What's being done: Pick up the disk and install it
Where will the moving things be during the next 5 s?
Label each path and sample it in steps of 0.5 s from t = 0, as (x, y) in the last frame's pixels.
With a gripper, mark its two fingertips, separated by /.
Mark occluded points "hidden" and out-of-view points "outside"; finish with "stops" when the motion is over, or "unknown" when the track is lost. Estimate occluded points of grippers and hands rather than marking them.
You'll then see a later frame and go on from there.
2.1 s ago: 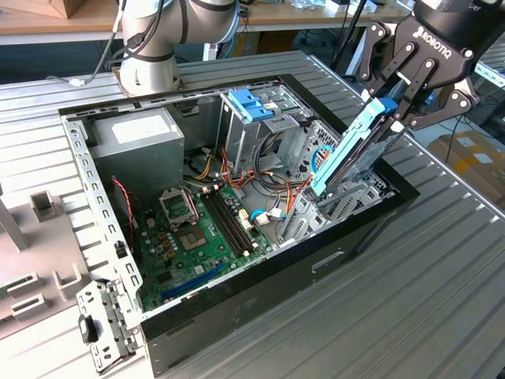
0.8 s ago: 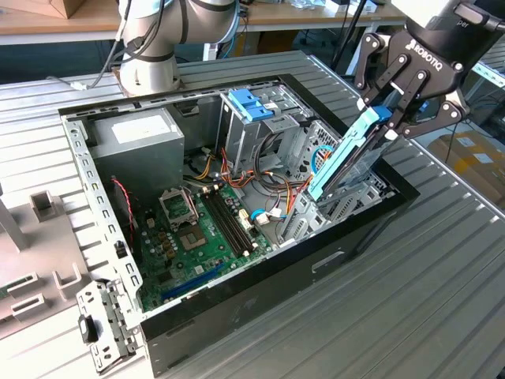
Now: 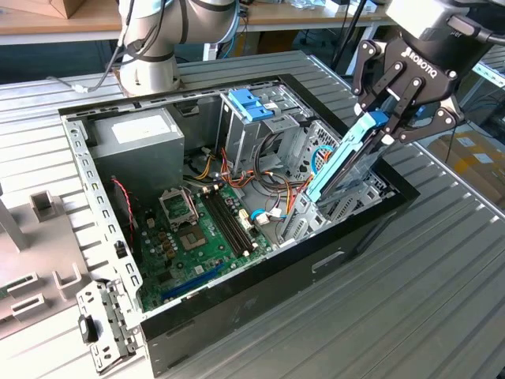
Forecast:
hard disk in blue caddy: (362, 152) (360, 155) (359, 157) (358, 159) (356, 161) (355, 163) (354, 164) (353, 166) (350, 170) (347, 173) (343, 177)
gripper: (357, 132)/(372, 148) (355, 137)/(369, 152) (353, 139)/(367, 154) (352, 141)/(366, 156) (351, 143)/(365, 158) (350, 146)/(363, 161) (348, 149)/(362, 164) (347, 150)/(361, 165) (346, 148)/(363, 166) stops

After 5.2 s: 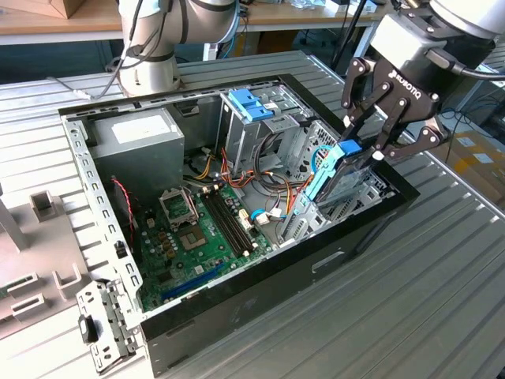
hard disk in blue caddy: (342, 178) (322, 205) (318, 210) stops
gripper: (348, 144)/(365, 163) (350, 140)/(367, 159) (352, 148)/(357, 154) (352, 154)/(352, 154) (354, 154)/(354, 155) (359, 153)/(359, 153) (362, 151)/(362, 152) (364, 152)/(365, 152) stops

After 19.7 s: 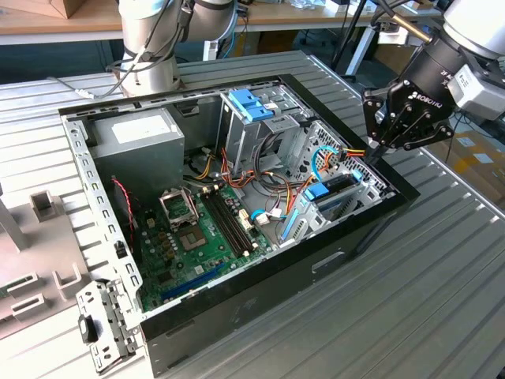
gripper: (370, 156)/(371, 156) (363, 154)/(378, 158) (359, 152)/(383, 159) (359, 152)/(383, 159) (360, 151)/(384, 159) (360, 150)/(384, 158) (362, 148)/(385, 155) stops

